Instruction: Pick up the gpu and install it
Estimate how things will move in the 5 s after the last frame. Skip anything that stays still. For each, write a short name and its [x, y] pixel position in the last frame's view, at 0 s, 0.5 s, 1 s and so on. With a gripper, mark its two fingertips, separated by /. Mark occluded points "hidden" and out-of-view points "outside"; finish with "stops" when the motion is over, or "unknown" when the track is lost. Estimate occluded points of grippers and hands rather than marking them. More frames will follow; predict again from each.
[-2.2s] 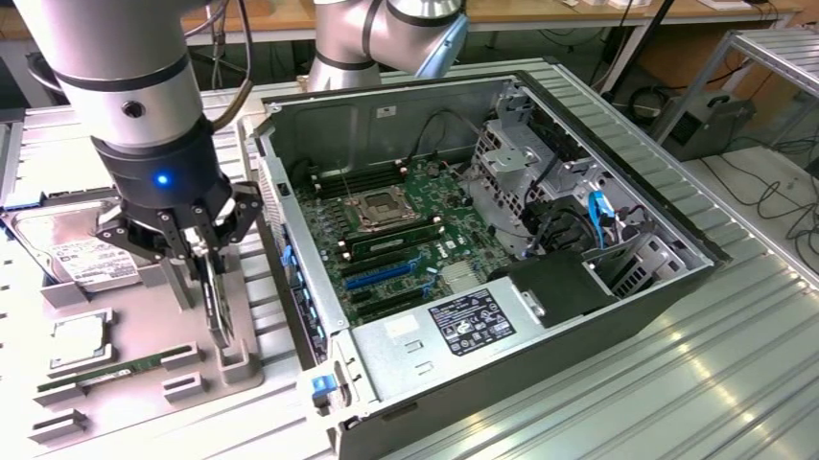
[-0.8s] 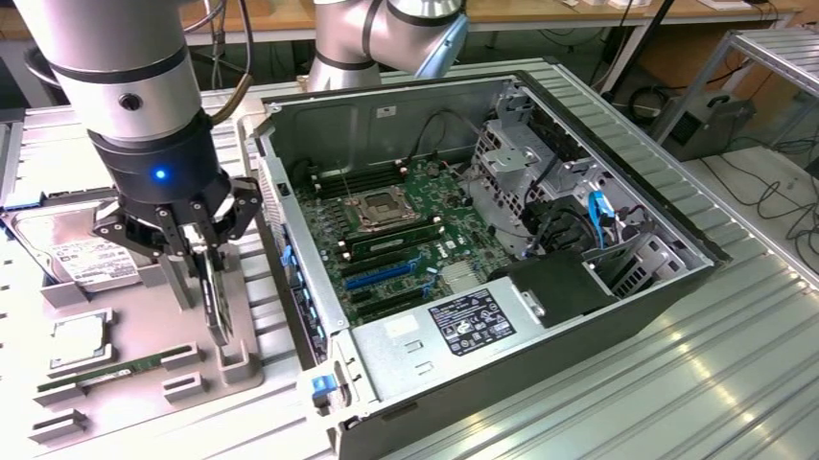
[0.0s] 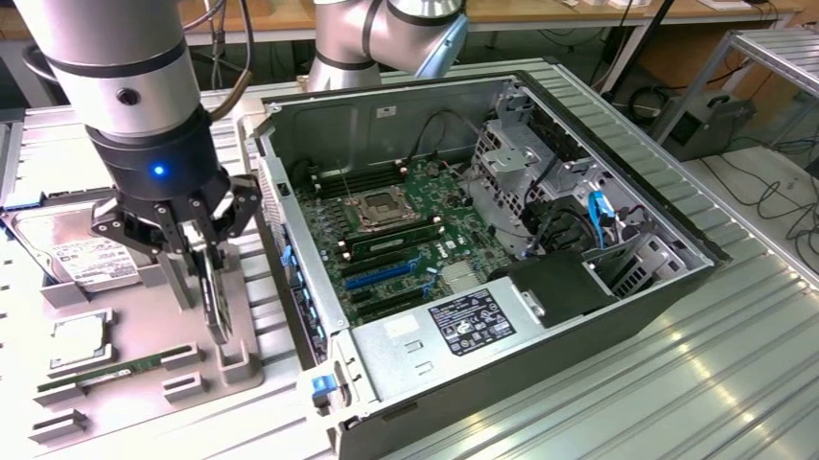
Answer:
graphics card: [209, 277] [208, 276] [207, 275] [207, 274] [207, 272] [206, 270] [205, 269] [204, 267] stops
gripper: [215, 263]/[197, 268] [215, 262]/[197, 267] [215, 261]/[196, 265] [214, 260]/[196, 264] [213, 258]/[195, 262] [213, 255]/[194, 260] [212, 253]/[193, 258] [212, 252]/[193, 256] stops

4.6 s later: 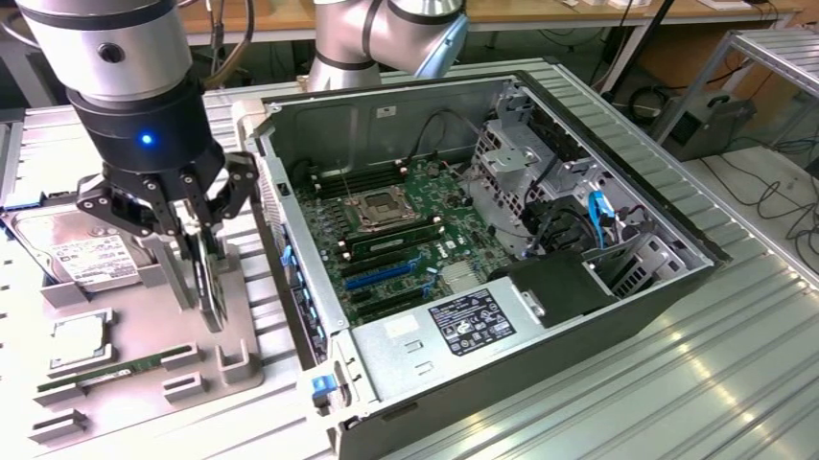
graphics card: [203, 263] [203, 262] [202, 260] [201, 258] [200, 257] [200, 255] [199, 254] stops
gripper: [210, 248]/[191, 252] [210, 246]/[190, 250] [209, 244]/[190, 248] [208, 242]/[189, 247] [208, 240]/[188, 245] [207, 239]/[188, 243] [207, 237]/[187, 242] [206, 236]/[186, 240] stops

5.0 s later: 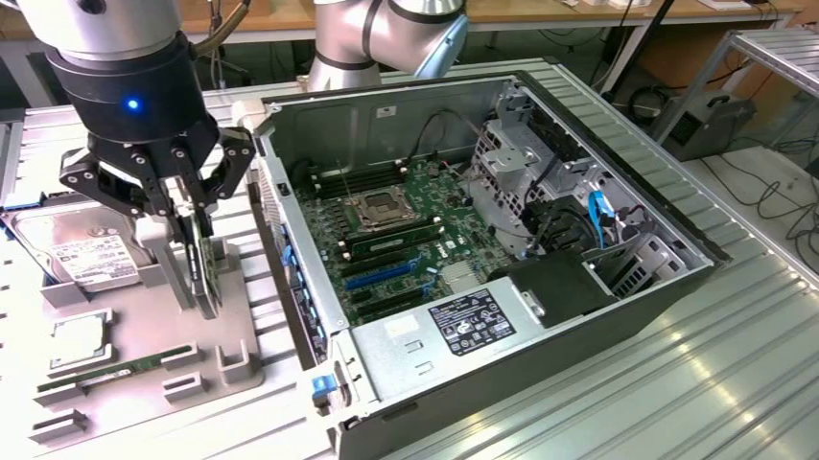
graphics card: [197, 248] [195, 245] [192, 235] [186, 217] [180, 203] [179, 199] [177, 196] [176, 192] [175, 189] [173, 185] [172, 182]
gripper: [205, 231]/[184, 235] [204, 229]/[184, 234] [201, 221]/[181, 225] [195, 201]/[173, 205] [190, 188]/[168, 192] [189, 184]/[166, 188] [188, 180]/[165, 184] [186, 176]/[163, 180] [185, 172]/[162, 177] [184, 169]/[160, 174] [183, 166]/[159, 170]

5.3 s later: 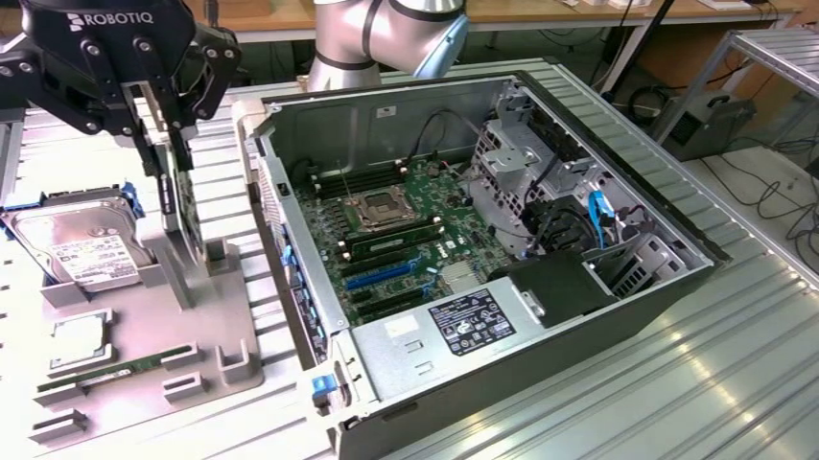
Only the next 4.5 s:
graphics card: [171, 180] [171, 177] [169, 173] [168, 169] [167, 166] [166, 163] [164, 160] [163, 156] [161, 152] [160, 148]
gripper: [183, 164]/[158, 168] [182, 161]/[157, 165] [180, 157]/[156, 161] [179, 154]/[154, 158] [178, 151]/[153, 155] [177, 148]/[152, 152] [176, 145]/[151, 149] [176, 142]/[150, 146] [174, 138]/[148, 142] [173, 133]/[146, 137]

